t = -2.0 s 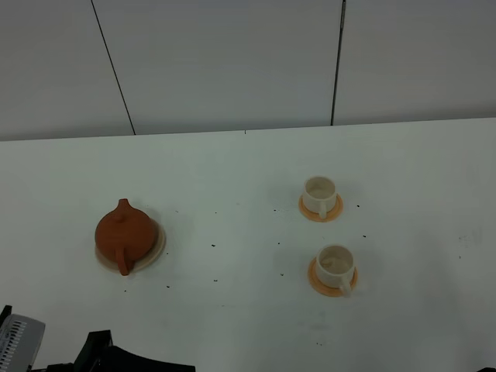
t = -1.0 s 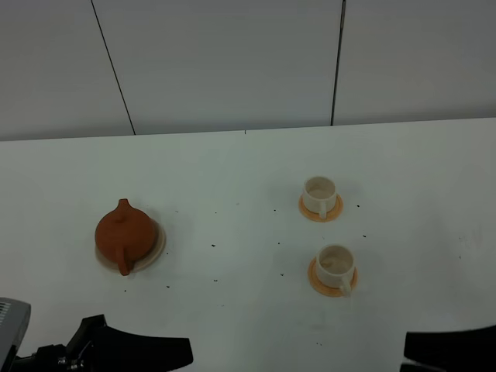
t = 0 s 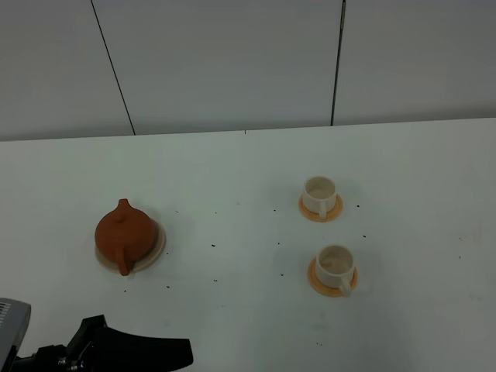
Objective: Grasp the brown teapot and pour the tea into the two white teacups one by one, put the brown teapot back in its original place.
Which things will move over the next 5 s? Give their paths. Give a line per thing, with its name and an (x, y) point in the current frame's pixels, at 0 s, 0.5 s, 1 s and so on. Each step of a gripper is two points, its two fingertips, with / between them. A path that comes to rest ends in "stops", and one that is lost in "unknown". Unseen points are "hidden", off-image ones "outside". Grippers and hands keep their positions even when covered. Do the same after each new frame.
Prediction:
left gripper: (188, 347)/(192, 357) (188, 347)/(192, 357) (188, 347)/(192, 357) (188, 345)/(192, 355) (184, 312)/(190, 324) (177, 261)/(187, 277) outside outside (23, 267)/(0, 266) (49, 259)/(24, 261) (94, 254)/(70, 261)

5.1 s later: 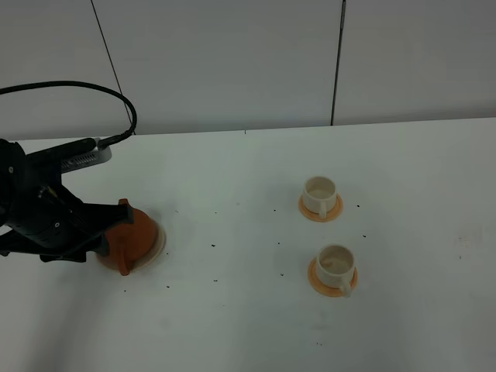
left gripper: (105, 254)/(81, 261) (104, 239)/(81, 246) (133, 235)/(111, 241) (114, 244)/(90, 249) (103, 246)/(79, 250) (129, 243)/(105, 245) (120, 252)/(95, 253) (124, 255)/(99, 257) (127, 259)/(103, 261) (129, 262)/(104, 263) (132, 260)/(107, 261)

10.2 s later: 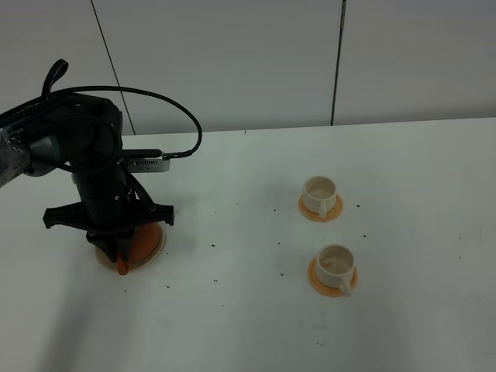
brown teapot: (129, 235) (128, 229) (127, 222) (142, 215) (164, 213) (171, 205) (172, 197) (171, 198) (178, 193) (209, 179) (241, 178)
left gripper: (126, 261)/(114, 262) (120, 255)/(109, 254) (114, 249)/(105, 247) (118, 238)/(110, 236) (131, 235)/(124, 237) (131, 223)/(123, 228) (128, 209)/(117, 216) (127, 209)/(115, 217) (135, 204)/(123, 212) (169, 190)/(158, 198) (204, 189)/(194, 197)

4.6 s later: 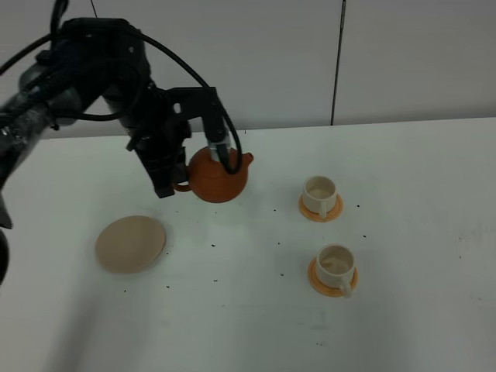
brown teapot: (218, 175) (250, 180) (259, 180) (252, 185) (247, 186) (243, 184) (244, 196) (256, 191) (264, 199) (265, 200) (263, 196)
left gripper: (179, 185)/(168, 194) (214, 190)/(204, 199) (223, 191)/(214, 200) (220, 197)/(212, 205) (217, 198)/(209, 206) (214, 196)/(206, 204) (217, 207)/(209, 214) (228, 203)/(220, 211) (236, 209)/(228, 216) stops

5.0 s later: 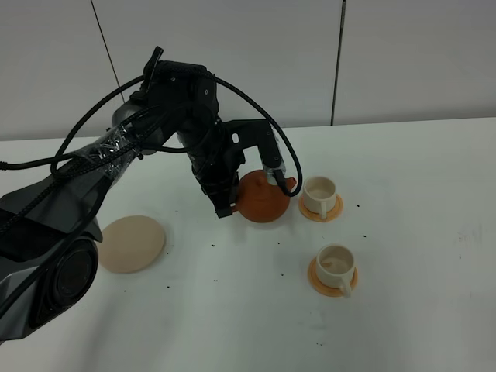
brown teapot: (263, 196) (263, 162) (264, 153) (280, 146) (281, 151) (278, 157) (284, 153) (285, 156) (288, 155) (286, 156) (289, 153)
left gripper: (234, 207)/(226, 215) (236, 179)/(230, 188) (238, 174)/(233, 184) (253, 171)/(248, 182) (254, 176)/(248, 187) (251, 181)/(246, 192) (256, 179)/(250, 191) (257, 181)/(250, 192) (257, 181)/(251, 191) (253, 179)/(247, 190) (254, 176)/(247, 187)

